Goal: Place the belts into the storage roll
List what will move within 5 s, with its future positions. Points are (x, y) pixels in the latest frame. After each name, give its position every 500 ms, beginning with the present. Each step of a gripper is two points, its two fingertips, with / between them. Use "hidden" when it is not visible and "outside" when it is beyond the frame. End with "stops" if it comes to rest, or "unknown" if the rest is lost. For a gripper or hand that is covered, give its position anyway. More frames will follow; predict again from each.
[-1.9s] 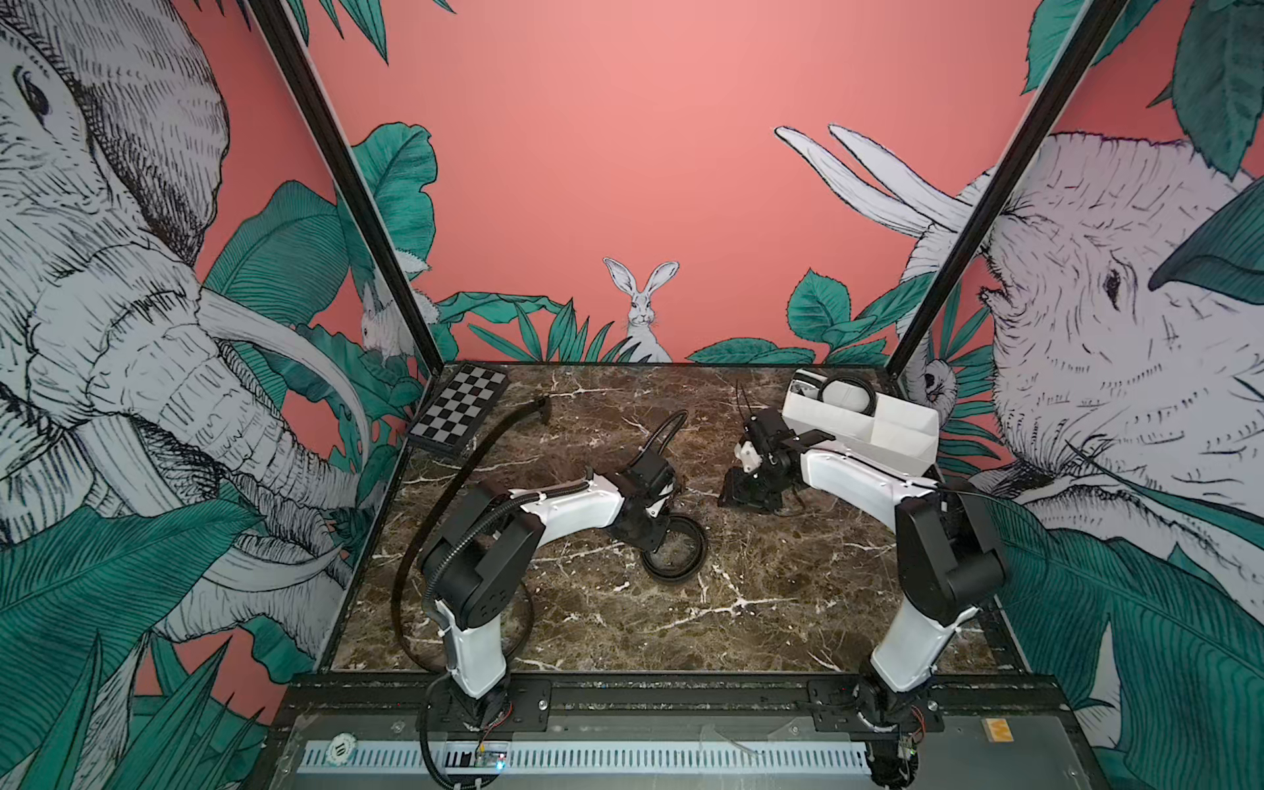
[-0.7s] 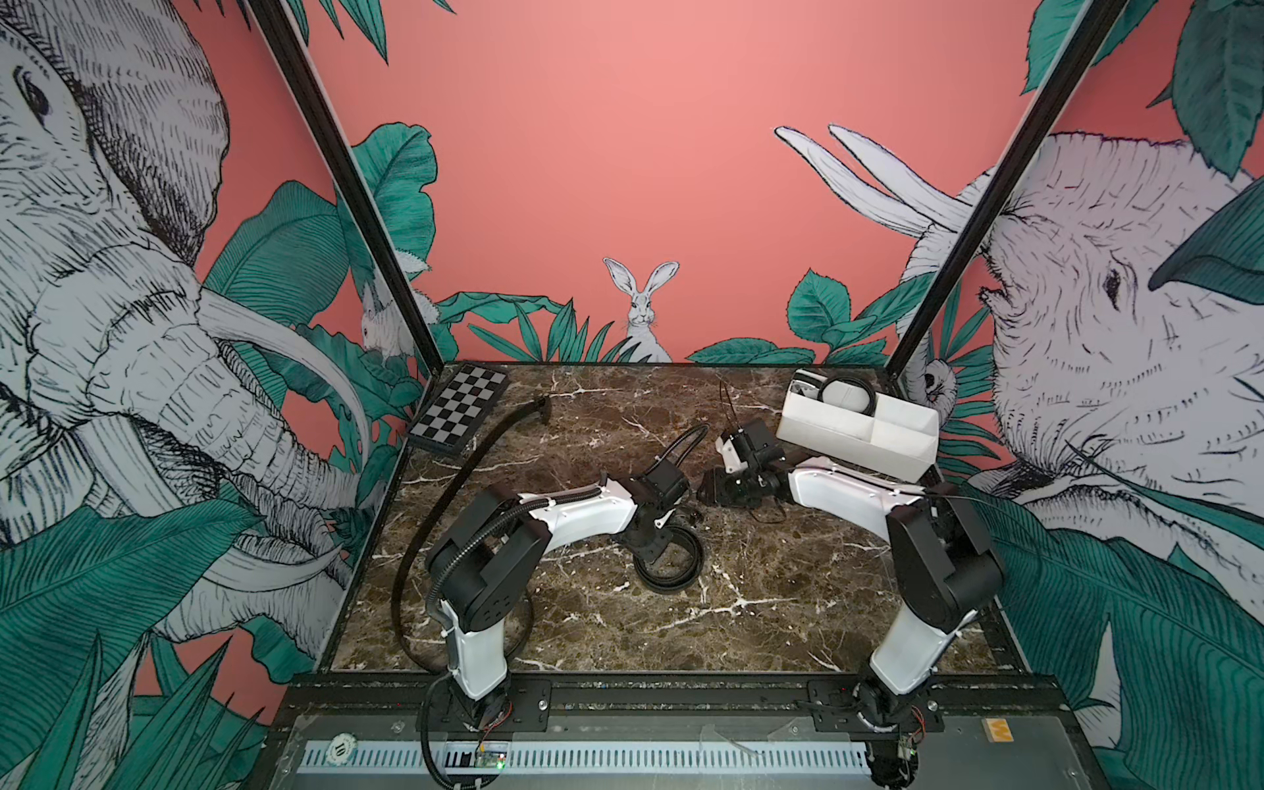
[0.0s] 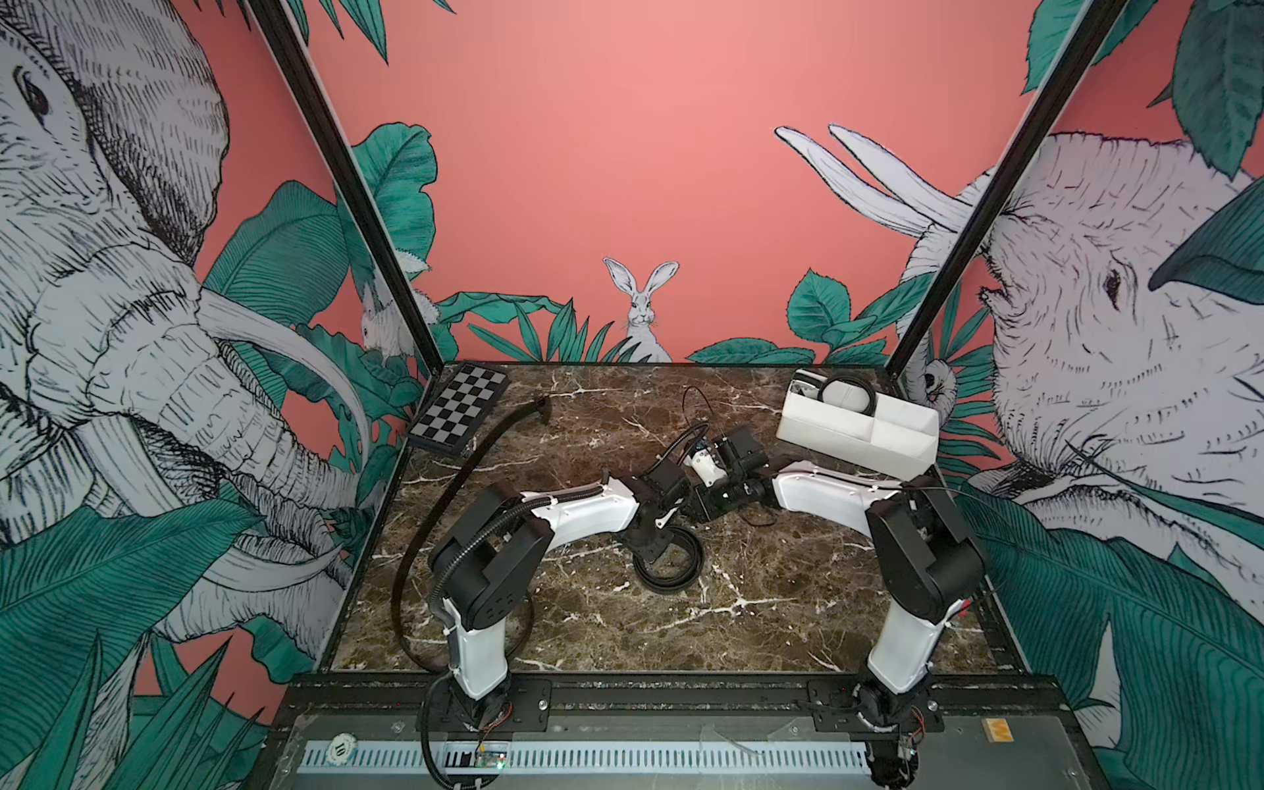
left gripper: (650, 561)/(662, 551) (650, 561)/(662, 551) (652, 557)/(664, 547) (648, 553)/(660, 545) (645, 552)/(657, 544) (644, 550)/(656, 542) (644, 549)/(656, 541) (644, 549)/(656, 541) (645, 549)/(657, 539) (646, 549)/(660, 535) (657, 531)/(661, 509)
right gripper: (687, 523)/(683, 504) (691, 531)/(685, 513) (701, 533)/(695, 517) (725, 537)/(719, 521) (724, 555)/(716, 538) (716, 542)/(710, 523) (703, 536)/(698, 516) (694, 547)/(687, 527) (693, 554)/(685, 536) (697, 559)/(689, 543) (713, 562)/(703, 549)

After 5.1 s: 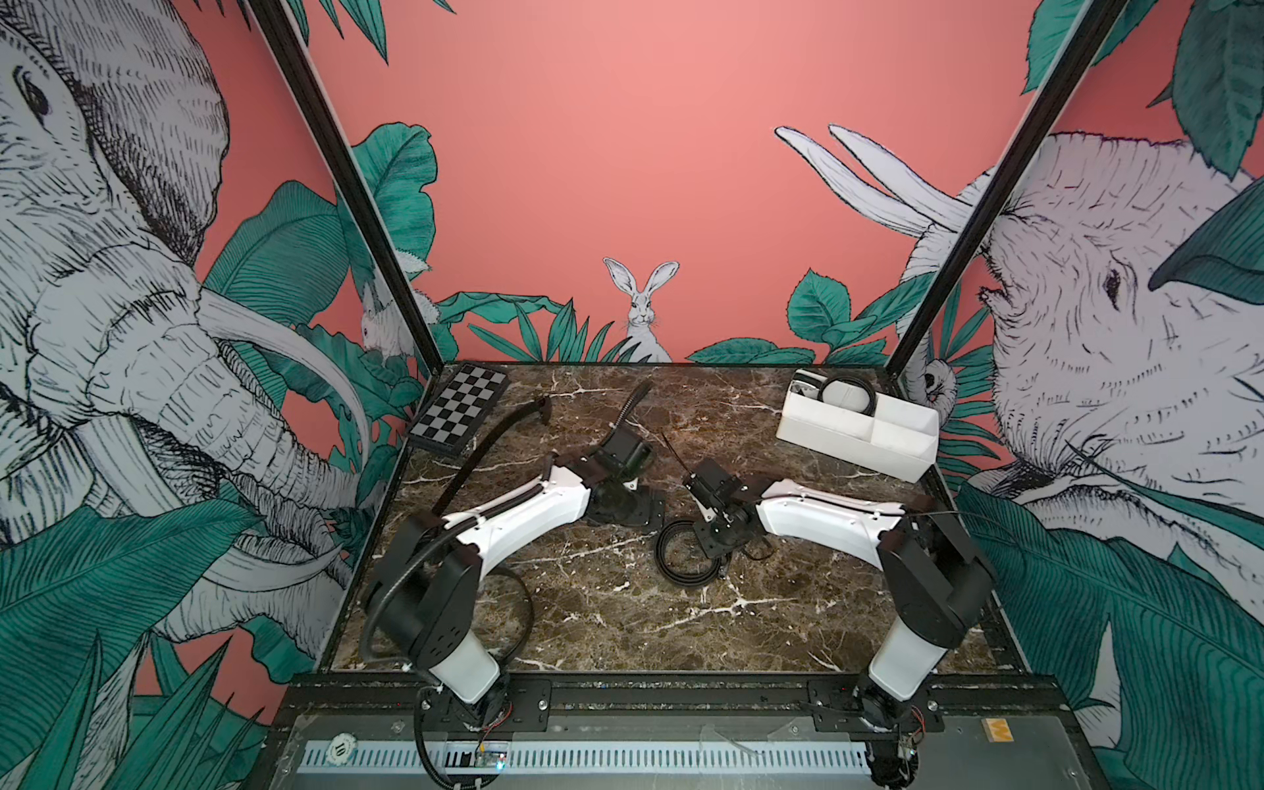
coiled black belt: (689, 553) (749, 498) (799, 434) (815, 406) (820, 405) (824, 413) (825, 416) stops
long black belt: (464, 541) (464, 541) (464, 541) (464, 541) (464, 541) (464, 541) (464, 541) (464, 541) (464, 541) (496, 533) (559, 517)
left gripper: (660, 525)/(662, 502) (640, 527)/(642, 498) (638, 537)/(640, 507) (639, 538)/(641, 509) (640, 539)/(642, 510) (640, 539)/(642, 510) (642, 535)/(644, 506) (608, 530)/(610, 501) (547, 569)/(560, 541) (576, 592)/(597, 572) (673, 545)/(683, 535)
right gripper: (717, 563)/(707, 551) (778, 515)/(770, 500) (822, 454)/(814, 439) (836, 426)/(828, 412) (839, 430)/(831, 415) (838, 443)/(831, 428) (836, 443)/(830, 423) (800, 466)/(797, 438) (753, 501)/(749, 470) (743, 519)/(739, 488) (738, 535)/(736, 505)

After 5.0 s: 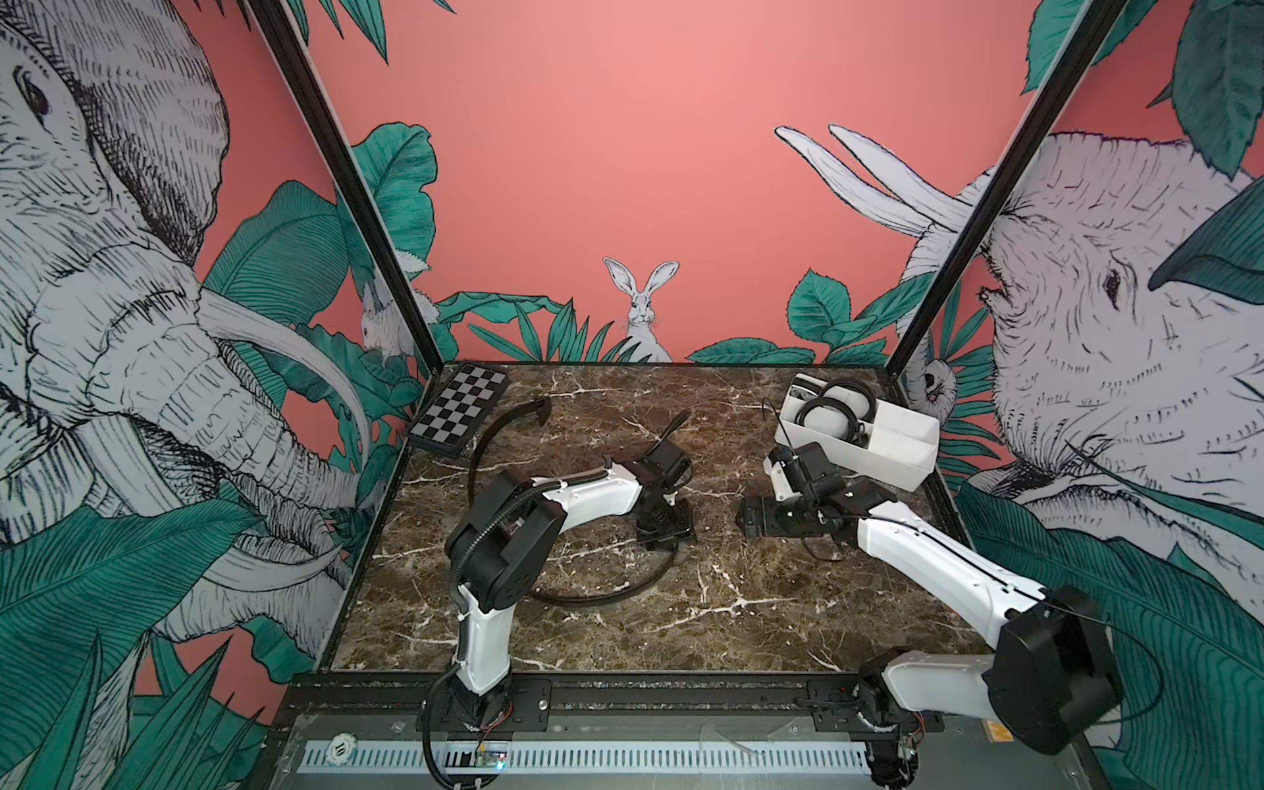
long black belt: (559, 517) (562, 515) (565, 513) (636, 532) (627, 529) (616, 528) (614, 527) (614, 527) (614, 527) (614, 527) (632, 546)
left gripper: (675, 547)/(687, 539) (616, 525)/(618, 496) (506, 537)/(519, 512) (612, 486)/(622, 471) (618, 488)/(630, 468) (623, 520)/(627, 492) (618, 556)/(625, 531) (608, 592)/(622, 573) (586, 613)/(598, 593) (579, 616)/(591, 598) (593, 609)/(607, 589)
right gripper: (743, 533)/(741, 504) (692, 554)/(685, 527) (689, 557)/(677, 541) (734, 594)/(722, 583) (700, 589)/(686, 577) (693, 549)/(684, 524) (663, 509)/(656, 483) (626, 472)/(620, 446) (561, 479)/(555, 454) (590, 484)/(582, 469) (659, 497)/(649, 485)

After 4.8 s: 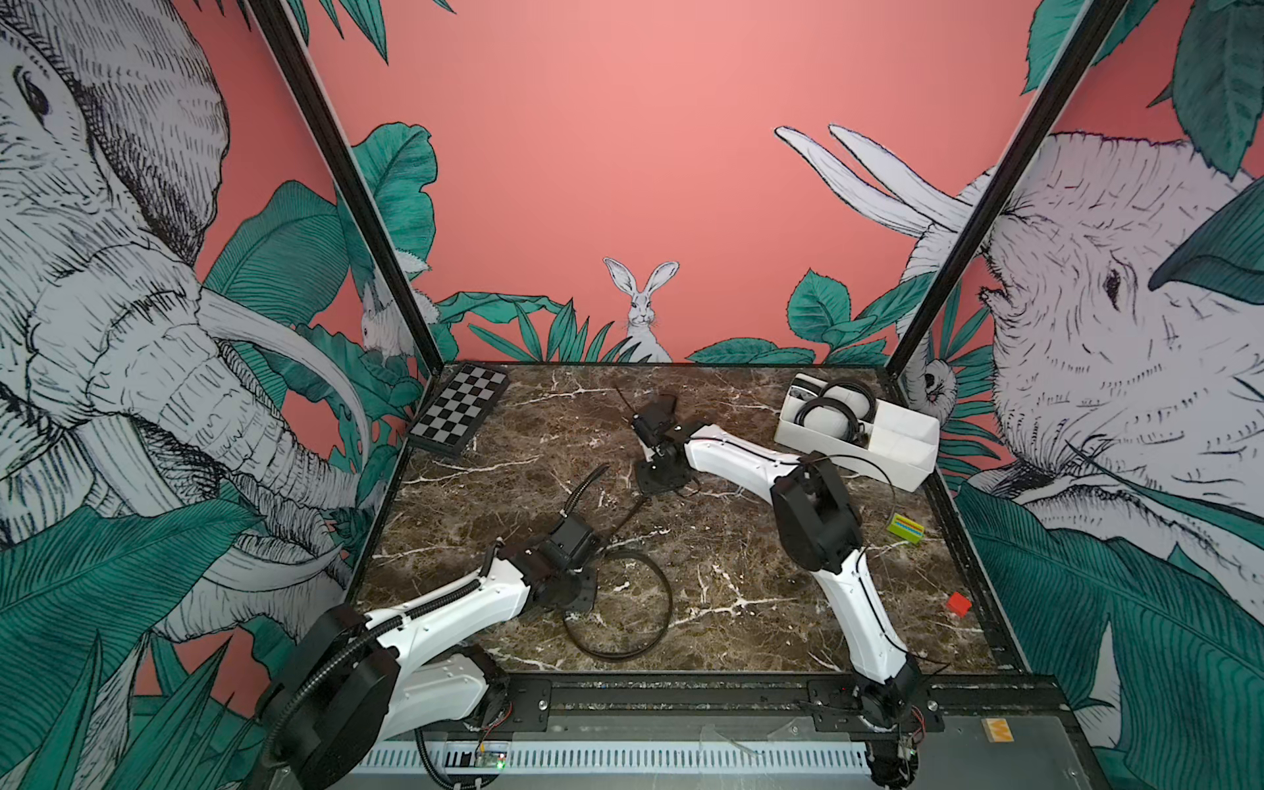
long black belt: (628, 545) (639, 548) (648, 551) (648, 551) (647, 550) (641, 538) (650, 518) (656, 515) (660, 500) (643, 503) (626, 505)
left gripper: (581, 614)/(593, 596) (611, 600)/(628, 578) (638, 588)/(657, 562) (649, 583)/(665, 557) (655, 580)/(669, 558) (638, 556)/(652, 546) (627, 508)/(641, 500) (623, 483)/(637, 476) (627, 465)/(640, 457) (629, 458)/(643, 450) (632, 452)/(645, 444)
right gripper: (652, 496)/(642, 484) (670, 499)/(661, 487) (685, 502)/(675, 490) (685, 502)/(675, 490) (684, 501)/(675, 490) (693, 508)/(682, 496) (695, 566)/(683, 551) (667, 579)/(656, 557) (707, 518)/(697, 492) (675, 518)/(668, 494) (644, 519)/(638, 495)

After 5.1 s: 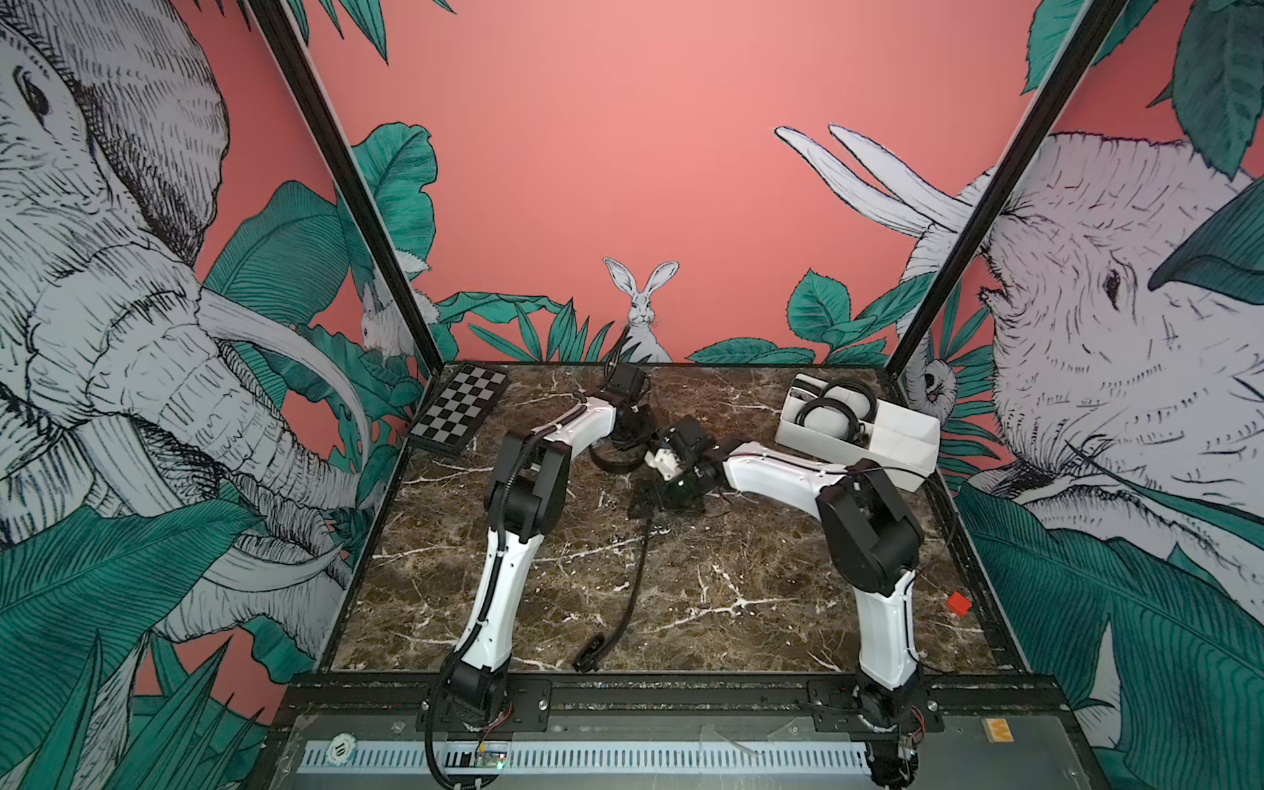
long black belt: (622, 506) (630, 500) (638, 504) (642, 506) (642, 508) (644, 510) (646, 512) (653, 508) (670, 493) (674, 502) (668, 521)
left gripper: (632, 450)/(646, 442) (634, 454)/(648, 446) (640, 464)/(654, 456) (644, 468)/(658, 458) (642, 468)/(658, 455) (636, 470)/(648, 444) (654, 554)/(664, 532) (638, 563)/(652, 552) (625, 510)/(639, 500) (622, 508)/(636, 493) (626, 540)/(634, 515)
right gripper: (638, 519)/(632, 496) (664, 474)/(658, 454) (677, 476)/(673, 460) (680, 482)/(674, 467) (682, 486)/(676, 472) (683, 485)/(677, 472) (683, 482)/(677, 470) (693, 493)/(685, 481) (716, 522)/(705, 510) (718, 536)/(706, 524) (709, 553)/(697, 539)

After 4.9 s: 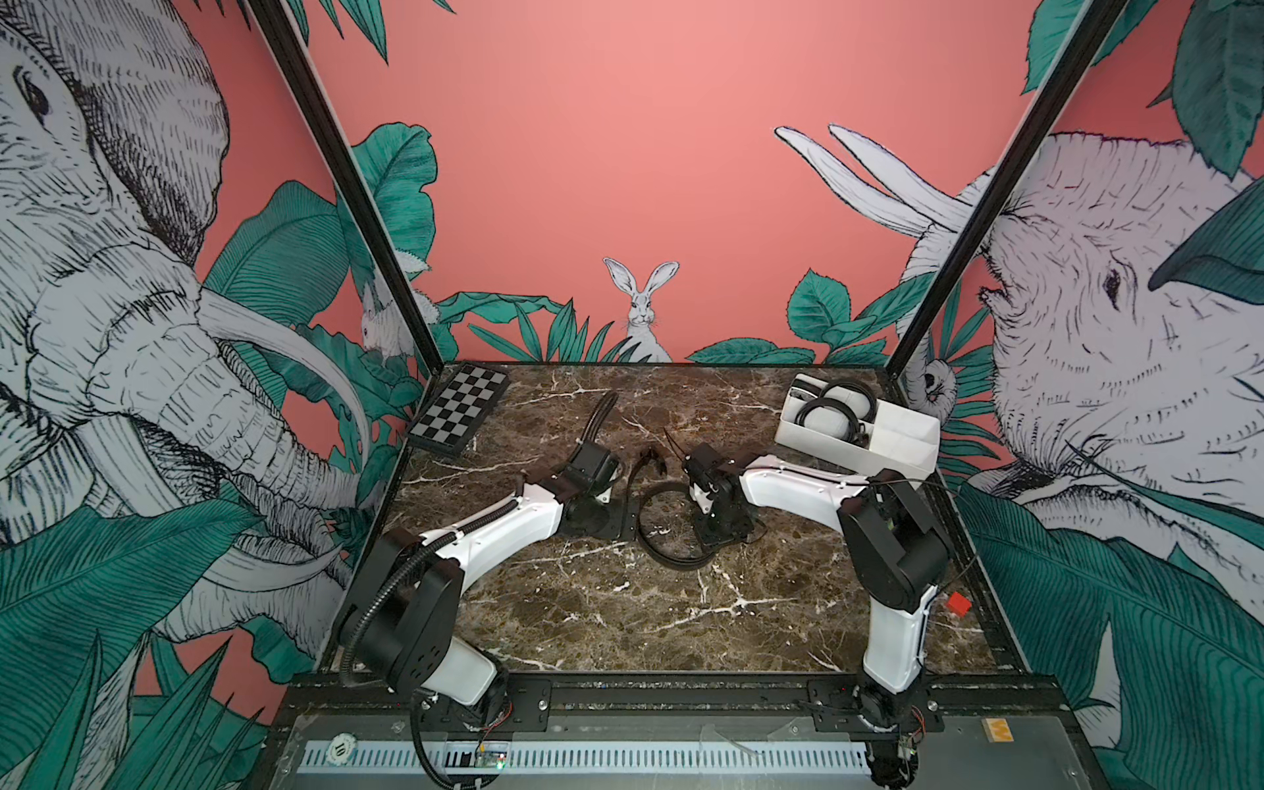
left gripper: (622, 539)/(628, 513) (644, 541)/(656, 521) (630, 545)/(644, 531) (630, 545)/(644, 531) (626, 543)/(640, 529) (635, 544)/(650, 530) (658, 553)/(675, 535) (675, 559)/(692, 540) (685, 563)/(702, 544) stops
right gripper: (713, 549)/(701, 535) (695, 571)/(681, 553) (695, 484)/(693, 458) (658, 470)/(652, 448) (660, 470)/(652, 456) (692, 491)/(682, 479) (708, 501)/(698, 489) (716, 499)/(706, 487) stops

